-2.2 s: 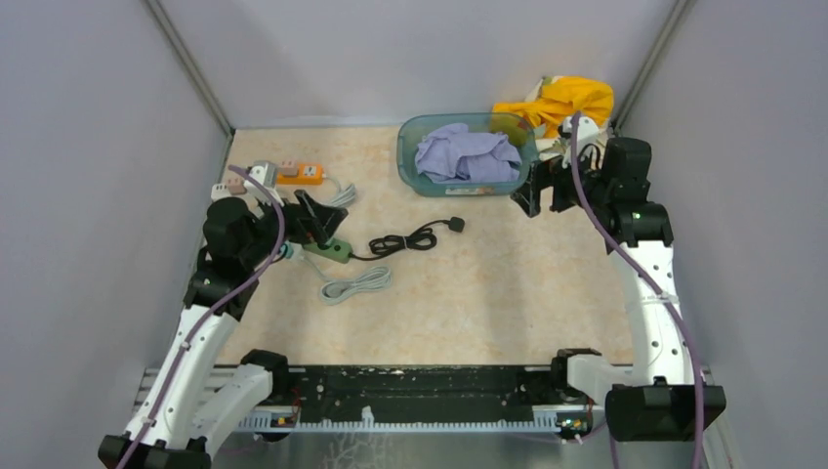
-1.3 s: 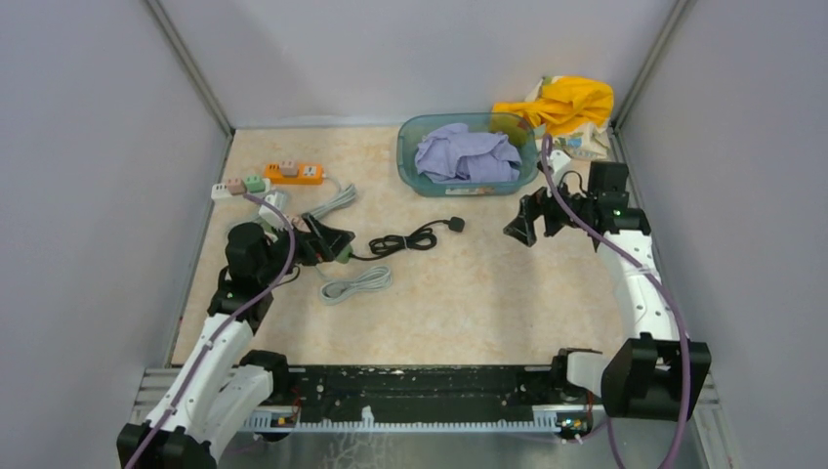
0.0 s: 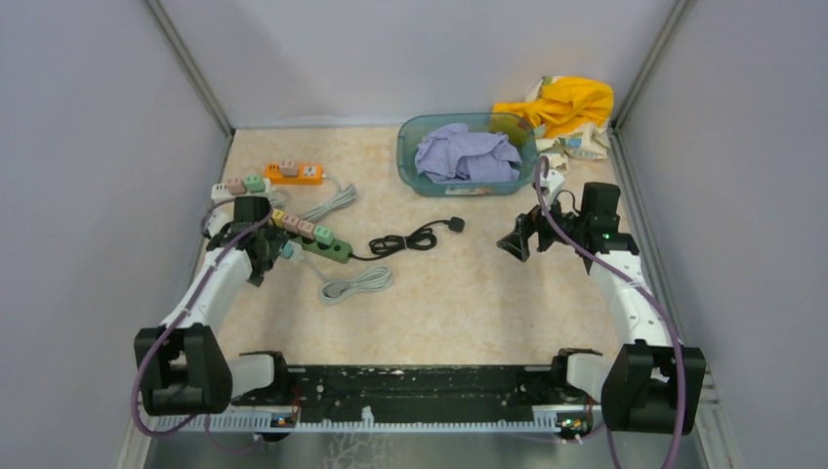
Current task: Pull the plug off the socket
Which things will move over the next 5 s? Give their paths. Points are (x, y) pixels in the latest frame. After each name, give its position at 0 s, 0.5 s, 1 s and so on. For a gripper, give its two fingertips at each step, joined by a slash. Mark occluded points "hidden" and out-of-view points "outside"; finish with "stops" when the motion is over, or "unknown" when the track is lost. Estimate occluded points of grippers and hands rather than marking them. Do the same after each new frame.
white power strip: (269, 238) (269, 238) (269, 238) (268, 243) (268, 246) (267, 247) (267, 248) (275, 243) (311, 234) (348, 225) (396, 249)
pink plug: hidden hidden hidden hidden hidden hidden hidden hidden hidden (339, 224) (383, 247)
teal plug: (286, 250) (286, 250) (286, 250) (284, 256) hidden hidden hidden hidden hidden (340, 242) hidden
coiled grey cable: (354, 285) (354, 285) (354, 285) (354, 287) (354, 290) (353, 291) (351, 291) (349, 298) (353, 309) (356, 321) (358, 329)
robot's left gripper: (260, 274)/(278, 246) (266, 261)/(283, 234) (274, 265)/(289, 243) (277, 266)/(290, 248) (275, 277)/(294, 255) (277, 278)/(296, 256) (277, 274)/(290, 260) (266, 258)/(281, 244) (293, 236)/(309, 230) (339, 244)/(354, 247) (390, 266)/(403, 277)

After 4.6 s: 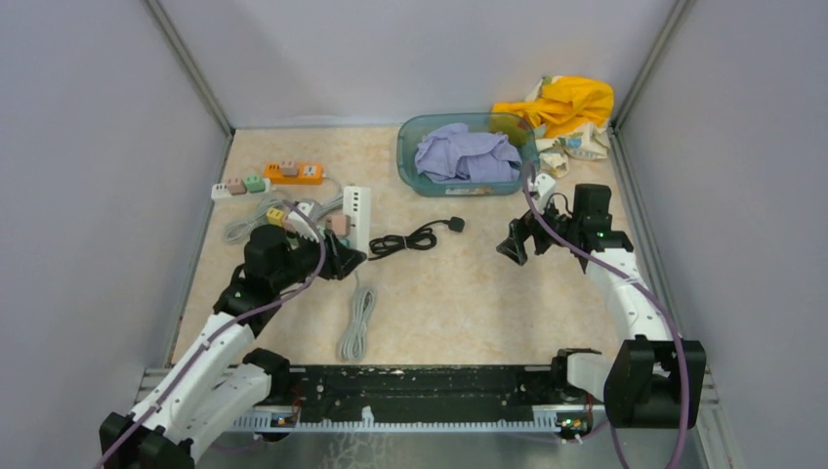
white power strip: (357, 223) (410, 259) (455, 289) (465, 299) (471, 304) stops
pink plug: (339, 224) (399, 255) (450, 281) (463, 289) (471, 294) stops
teal plug: (340, 242) hidden hidden hidden hidden (453, 302) stops
coiled grey cable: (357, 324) (358, 331) (360, 337) (366, 339) stops
robot's left gripper: (351, 249)/(366, 254) (404, 276)/(416, 289) (432, 301)/(441, 318) (448, 307)/(456, 325) (441, 292)/(454, 319) (427, 271)/(447, 306) (419, 262)/(441, 298) (419, 278)/(440, 312) (425, 286)/(442, 320) (433, 293)/(448, 325) (445, 296)/(456, 321)
robot's right gripper: (497, 248)/(520, 225) (497, 248)/(521, 226) (504, 245)/(530, 225) (507, 243)/(534, 225) (503, 245)/(529, 225) (495, 255)/(512, 227) (495, 278)/(500, 240) (490, 296)/(487, 256) (484, 315)/(474, 275) (475, 312)/(466, 284) (473, 306)/(468, 286)

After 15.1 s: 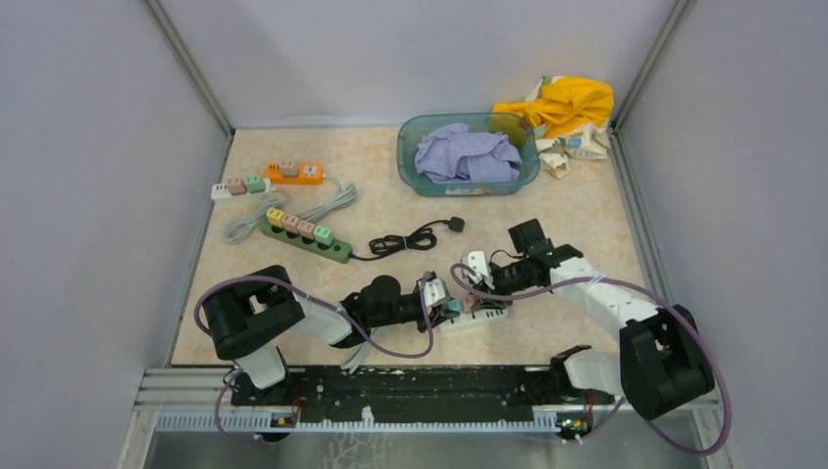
pink plug: (471, 303) (472, 302) (473, 300) (474, 300) (489, 281) (526, 236) (544, 210) (546, 200) stops
robot's left gripper: (456, 303)/(459, 312) (455, 303)/(459, 312) (455, 303)/(459, 312) (455, 302)/(459, 312) (455, 303)/(459, 313) (455, 302)/(458, 312) (451, 301)/(455, 311) (449, 301)/(453, 311) (447, 300)/(453, 315) (438, 291)/(450, 322) (425, 281)/(439, 315)
robot's right gripper: (470, 305)/(469, 296) (468, 306)/(467, 297) (471, 307)/(469, 297) (474, 303)/(473, 294) (478, 290)/(478, 281) (531, 232)/(537, 229) (547, 201)/(553, 203) (545, 190)/(559, 200) (546, 200)/(569, 205) (515, 241)/(532, 225) (486, 291)/(489, 256)

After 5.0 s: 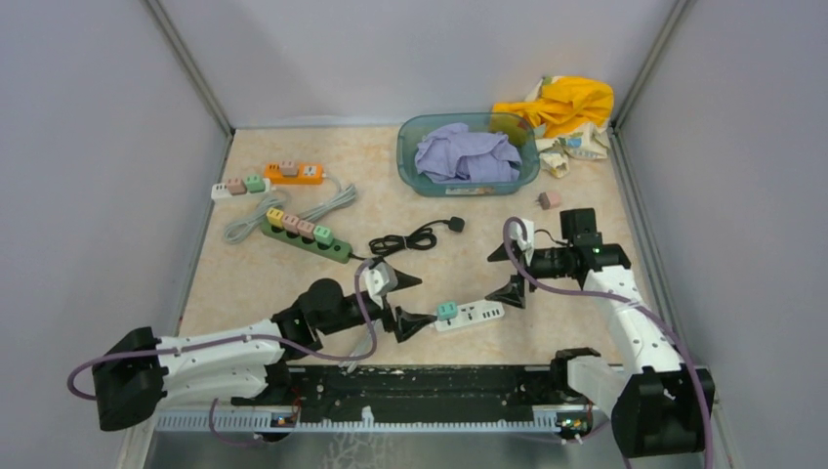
robot's left gripper: (423, 282)/(437, 317) (402, 285)/(419, 318) (399, 284)/(417, 319) (399, 292)/(415, 327) (399, 296)/(415, 326) (406, 299)/(419, 333) (411, 304)/(423, 339) (432, 306)/(441, 339) (438, 312)/(446, 339) stops
robot's right gripper: (485, 295)/(487, 259) (483, 312)/(480, 273) (486, 319)/(481, 281) (483, 325)/(474, 286) (469, 332)/(458, 293) (444, 319)/(440, 296) (441, 314)/(439, 304) stops

